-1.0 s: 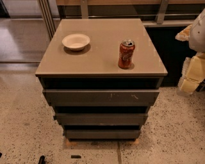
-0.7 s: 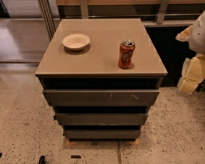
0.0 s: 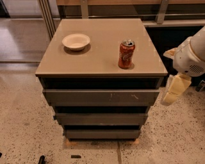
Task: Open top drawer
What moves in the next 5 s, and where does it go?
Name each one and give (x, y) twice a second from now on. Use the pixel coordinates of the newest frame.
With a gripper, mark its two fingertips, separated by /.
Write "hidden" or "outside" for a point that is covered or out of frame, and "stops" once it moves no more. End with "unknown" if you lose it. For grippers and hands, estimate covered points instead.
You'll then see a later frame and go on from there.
robot gripper with yellow fingers: (164, 55)/(164, 103) (150, 67)/(150, 111) (145, 71)/(145, 113) (142, 77)/(142, 118) (138, 83)/(140, 123) (135, 87)/(138, 125) (133, 86)/(135, 122) (131, 85)/(133, 119) (130, 85)/(133, 119) (130, 87)/(135, 122) (130, 89)/(137, 126)

